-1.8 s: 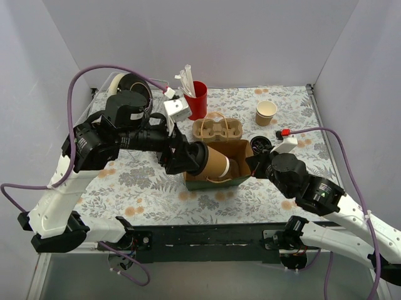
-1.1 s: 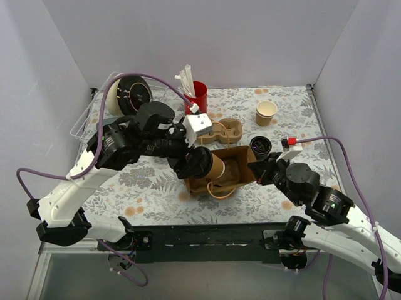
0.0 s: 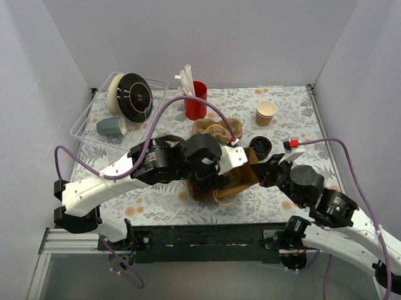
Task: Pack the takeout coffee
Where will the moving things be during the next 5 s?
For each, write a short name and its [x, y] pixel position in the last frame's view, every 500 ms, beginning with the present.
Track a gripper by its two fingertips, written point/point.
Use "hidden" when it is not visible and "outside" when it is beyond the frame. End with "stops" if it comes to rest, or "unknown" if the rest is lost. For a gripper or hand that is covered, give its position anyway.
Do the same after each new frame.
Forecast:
green paper bag: [221, 174] [221, 176] [221, 177] [219, 178] [219, 179] [219, 184] [213, 189] [213, 190] [213, 189] [210, 187] [208, 185]
robot's left gripper: [206, 162]/[213, 184] [209, 169]/[215, 191] [205, 171]/[210, 192] [200, 175]/[205, 195] [199, 175]/[205, 195] [198, 180]/[203, 200] [194, 181]/[199, 202] [195, 182]/[200, 202] [197, 182]/[202, 202] [196, 172]/[201, 192] [194, 164]/[199, 184]
robot's right gripper: [251, 164]/[251, 164] [250, 163]/[250, 163] [246, 166]/[246, 166] [242, 170]/[246, 168] [254, 151]/[260, 148] [239, 144]/[245, 136] [237, 155]/[241, 140] [241, 176]/[242, 161] [237, 176]/[239, 166] [226, 152]/[226, 152] [228, 158]/[228, 158]

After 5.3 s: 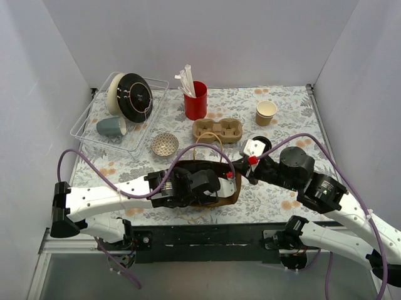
green paper bag: [206, 183] [205, 185] [203, 185] [201, 183] [201, 180] [194, 182] [191, 185] [193, 189] [194, 189] [196, 188] [202, 187]
robot's left gripper: [194, 167]/[198, 187] [190, 172]/[193, 192] [179, 179]/[182, 199] [179, 172]/[181, 191] [184, 167]/[187, 185] [183, 166]/[187, 184] [183, 169]/[188, 188] [180, 174]/[185, 193] [182, 173]/[183, 192] [187, 175]/[188, 194] [191, 174]/[192, 193]
robot's right gripper: [228, 164]/[228, 164] [226, 168]/[226, 168] [222, 171]/[222, 171] [221, 175]/[221, 175] [220, 176]/[220, 176] [213, 175]/[213, 175] [216, 177]/[216, 177] [217, 179]/[217, 179] [217, 178]/[217, 178] [213, 158]/[218, 152] [225, 150]/[231, 149]

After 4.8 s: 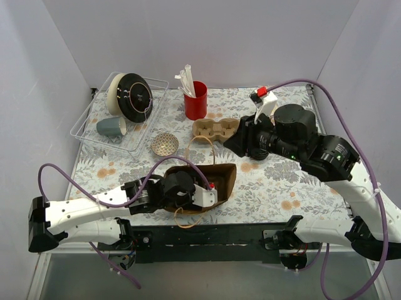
green paper bag: [200, 187] [203, 186] [205, 185] [206, 183] [206, 181] [205, 177] [204, 173] [204, 166] [203, 167] stops
robot's left gripper: [189, 175]/[190, 194] [193, 173]/[194, 192] [194, 172]/[195, 191] [194, 172]/[196, 190] [193, 169]/[194, 188] [191, 162]/[193, 180] [184, 158]/[186, 176] [187, 149]/[191, 167] [184, 151]/[187, 170] [183, 159]/[184, 177] [181, 157]/[181, 175]
robot's right gripper: [224, 143]/[231, 140] [231, 168]/[238, 168] [236, 174]/[245, 174] [235, 175]/[235, 175] [229, 170]/[229, 170] [233, 169]/[233, 169] [228, 166]/[228, 166] [230, 165]/[230, 165] [228, 166]/[228, 166] [229, 163]/[229, 163] [226, 163]/[226, 163]

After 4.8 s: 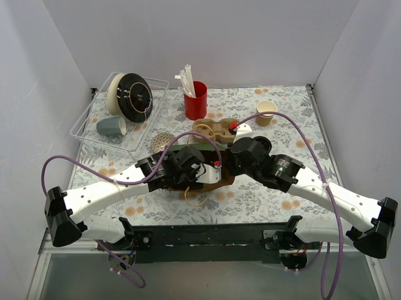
green paper bag: [201, 169] [201, 168] [199, 168] [197, 167] [195, 167] [193, 166] [194, 166] [195, 166] [197, 165] stops
robot's left gripper: [183, 156]/[184, 175] [179, 154]/[178, 172] [178, 151]/[177, 169] [179, 155]/[179, 173] [181, 154]/[180, 172] [180, 153]/[180, 171] [181, 153]/[182, 171] [184, 154]/[184, 172] [182, 152]/[183, 170] [184, 149]/[185, 166] [186, 148]/[187, 165]
robot's right gripper: [226, 163]/[226, 163] [226, 164]/[226, 164] [224, 165]/[224, 165] [221, 163]/[221, 163] [220, 164]/[220, 164] [218, 165]/[218, 165] [219, 167]/[219, 167] [219, 168]/[219, 168] [220, 169]/[220, 169] [219, 170]/[219, 170] [218, 173]/[218, 173]

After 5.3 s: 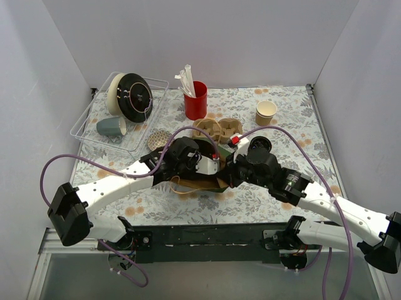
robot's left gripper: [186, 147]/[187, 164] [190, 151]/[189, 169] [198, 154]/[195, 172] [202, 155]/[198, 172] [204, 155]/[200, 172] [203, 152]/[199, 175] [199, 148]/[197, 173] [194, 145]/[196, 171] [192, 140]/[200, 167] [188, 139]/[202, 163] [191, 144]/[200, 160]

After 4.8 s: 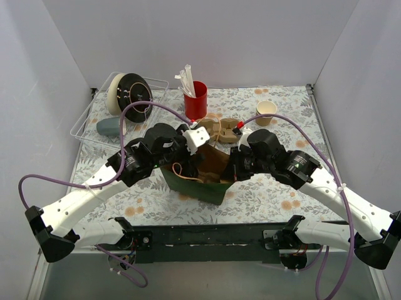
green paper bag: [199, 172] [199, 175] [200, 179] [203, 179] [207, 177] stops
brown coffee cup with black lid: [190, 174] [191, 179] [191, 184] [195, 183] stops
robot's left gripper: [191, 144]/[200, 160] [189, 141]/[199, 159] [177, 127]/[197, 148] [164, 120]/[190, 134] [148, 115]/[178, 121] [142, 108]/[169, 105] [174, 87]/[186, 84] [190, 92]/[201, 90] [189, 89]/[201, 87] [188, 96]/[199, 95] [188, 94]/[198, 93]
robot's right gripper: [221, 176]/[221, 176] [223, 177]/[223, 177] [225, 178]/[225, 178] [228, 178]/[234, 177] [230, 162]/[241, 160] [232, 133]/[244, 133] [236, 138]/[247, 136] [243, 141]/[255, 139] [247, 144]/[258, 142] stops

